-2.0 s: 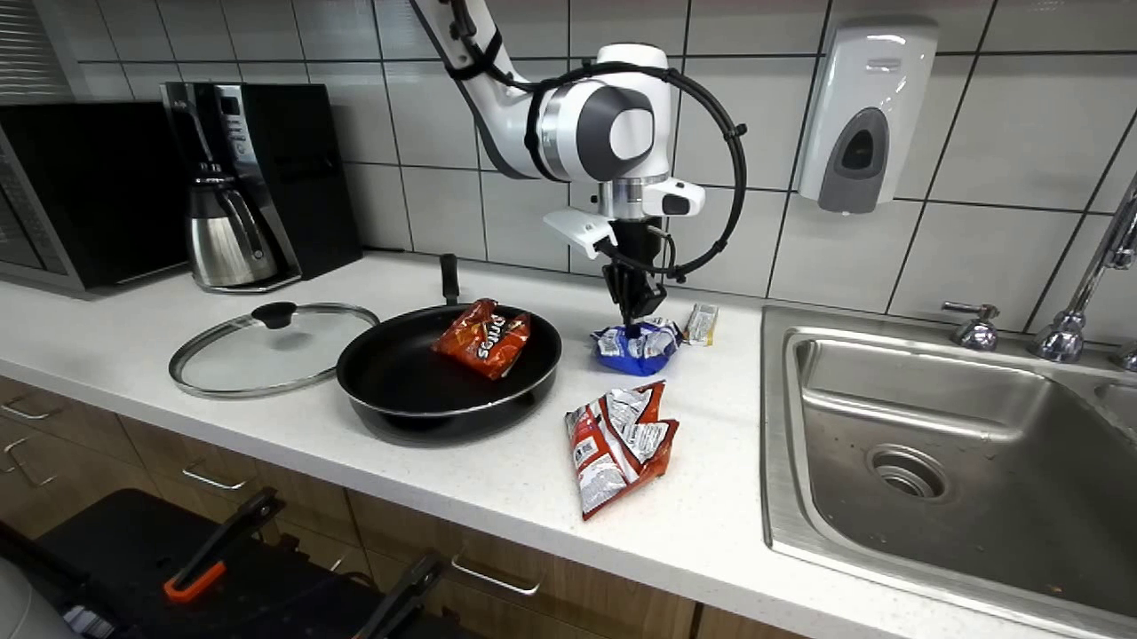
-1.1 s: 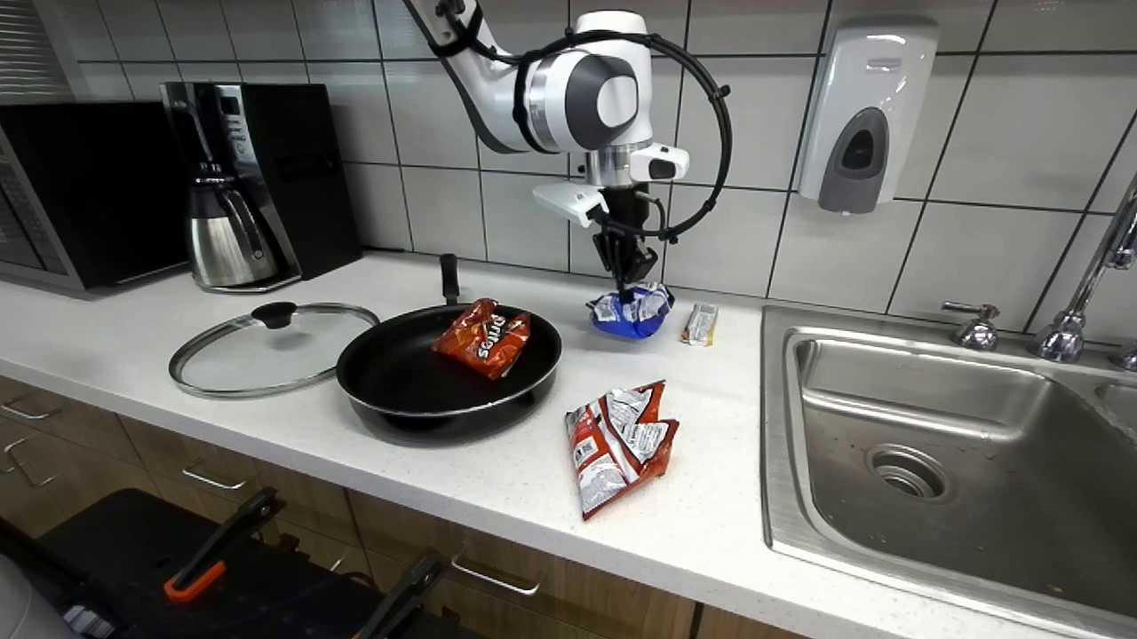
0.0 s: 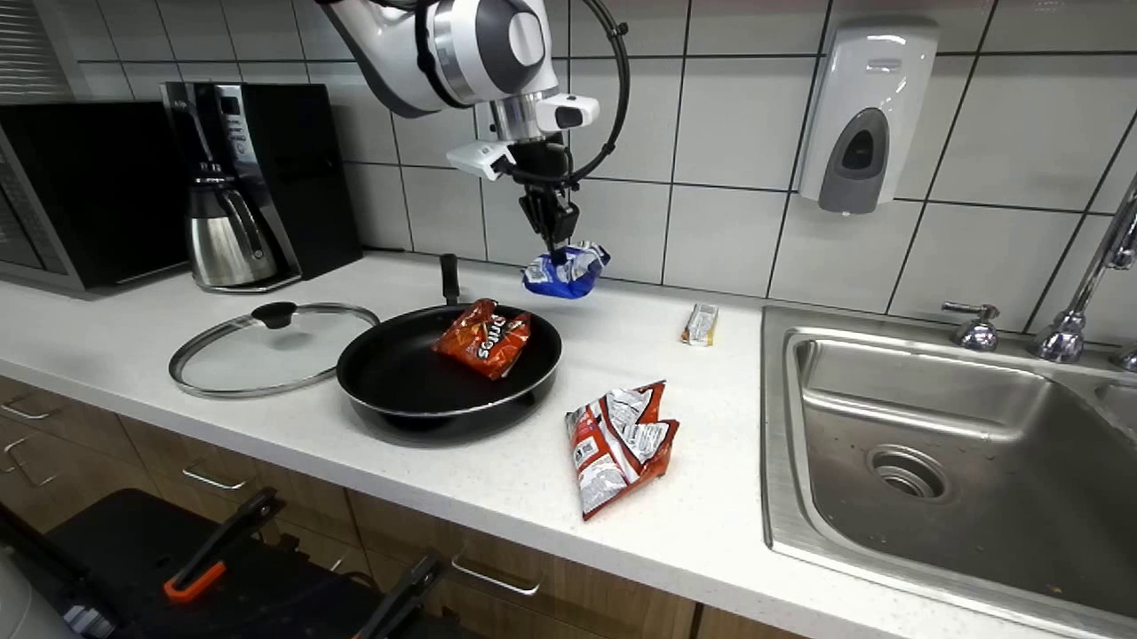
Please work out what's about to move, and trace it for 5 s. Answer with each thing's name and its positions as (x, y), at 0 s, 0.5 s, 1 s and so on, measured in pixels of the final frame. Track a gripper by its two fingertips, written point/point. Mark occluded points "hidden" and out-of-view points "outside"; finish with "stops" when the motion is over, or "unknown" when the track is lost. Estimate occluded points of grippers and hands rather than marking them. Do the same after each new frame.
blue chip bag: (565, 272) (522, 268) (473, 276) (440, 293) (423, 321) (418, 348) (416, 371) stops
gripper: (560, 264)/(560, 263) (515, 260)/(515, 259) (470, 264)/(470, 263) (435, 280)/(435, 279) (419, 307)/(419, 307) (418, 333)/(418, 333) (412, 359)/(412, 358) (415, 363)/(415, 362) (417, 362)/(412, 359) (425, 357)/(407, 346) (442, 341)/(419, 327)

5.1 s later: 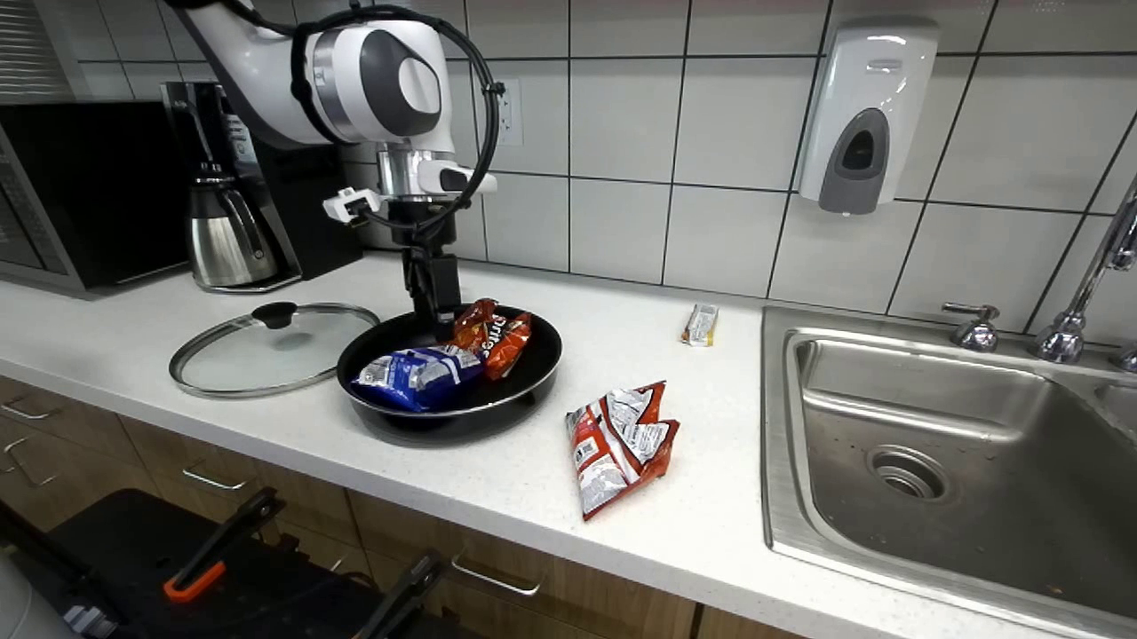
gripper: (448, 340)/(424, 326) (497, 342)/(476, 324) (540, 353)/(520, 331) (583, 358)/(551, 334) (616, 376)/(565, 352) (627, 404)/(567, 377) (628, 404)/(568, 377) (628, 408)/(567, 381) (644, 428)/(575, 400) (652, 436)/(578, 408) (649, 439)/(575, 412)

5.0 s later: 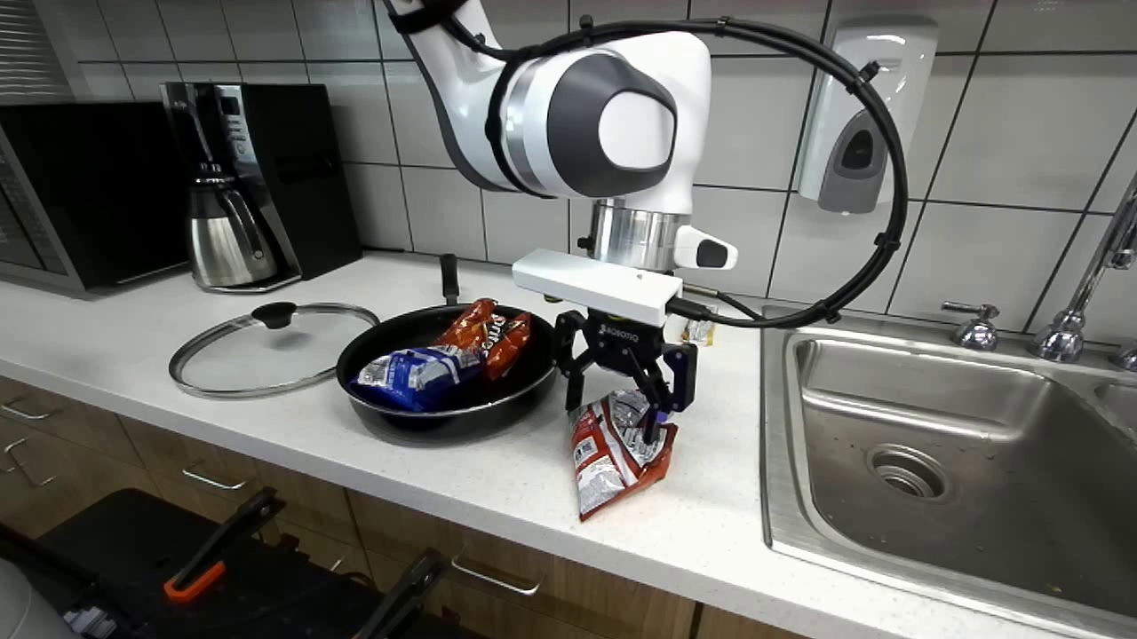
red and white chip bag: (618, 449) (613, 447) (616, 444) (619, 441) (628, 417) (630, 377) (614, 340) (584, 333) (550, 336) (515, 340) (495, 363)
gripper: (649, 439)/(575, 412) (635, 442)/(586, 424) (613, 437)/(607, 435) (611, 434)/(610, 434) (619, 408)/(618, 408) (619, 369)/(618, 369) (605, 330)/(605, 330) (573, 301)/(572, 301) (532, 304)/(531, 304) (502, 325)/(502, 325) (481, 357)/(481, 357)

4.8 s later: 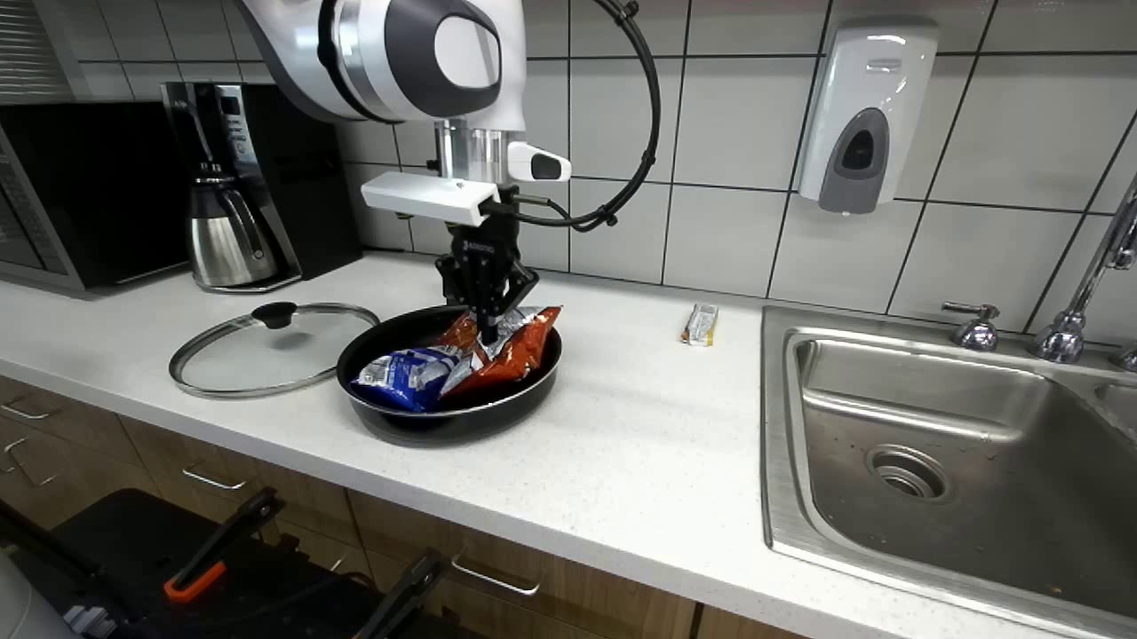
red and white chip bag: (501, 353) (486, 377) stops
gripper: (489, 342)/(488, 342) (470, 378)/(470, 378) (457, 388)/(456, 388) (464, 391)/(448, 385) (481, 389)/(434, 371) (487, 382)/(431, 361) (492, 363)/(435, 344) (481, 341)/(423, 325) (447, 315)/(388, 305) (407, 298)/(345, 294) (389, 297)/(326, 295)

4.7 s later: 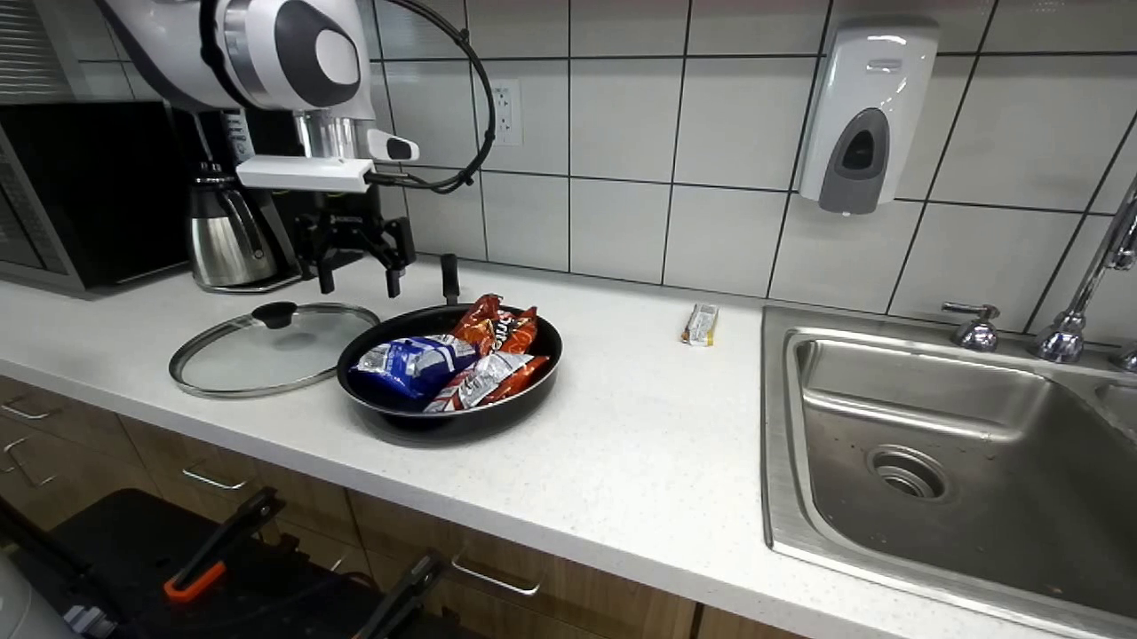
gripper: (393, 295)/(331, 293) (390, 297)/(327, 296) (389, 294)/(327, 293) (374, 277)/(312, 278) (348, 278)/(285, 279) (322, 276)/(259, 279) (302, 285)/(236, 288) (305, 307)/(239, 311) (312, 312)/(246, 317) (302, 318)/(257, 321) (312, 311)/(268, 317)

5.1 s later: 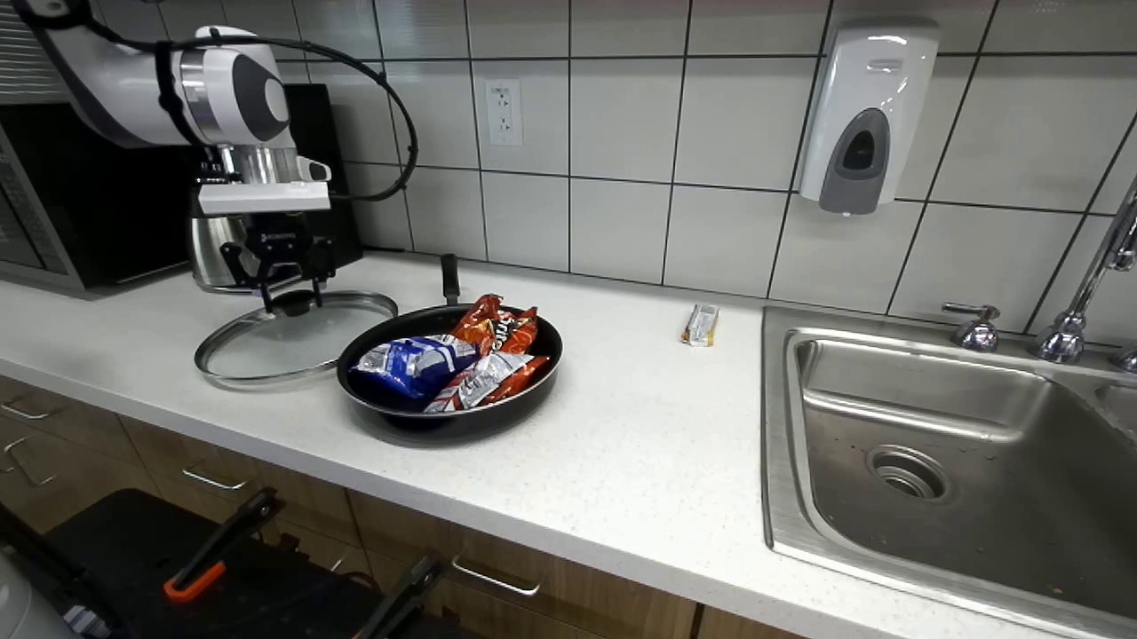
glass lid with black knob: (297, 335) (307, 316) (313, 298) (316, 285) (307, 275) (311, 283) (332, 295) (360, 303) (394, 309) (416, 315) (429, 321)
gripper: (318, 305)/(274, 311) (325, 287)/(283, 293) (332, 270)/(291, 276) (336, 257)/(295, 262) (330, 245)/(287, 248) (335, 251)/(289, 254) (357, 260)/(309, 262) (387, 270)/(337, 272) (418, 274)/(370, 278) (441, 281)/(393, 284) (452, 286)/(404, 290)

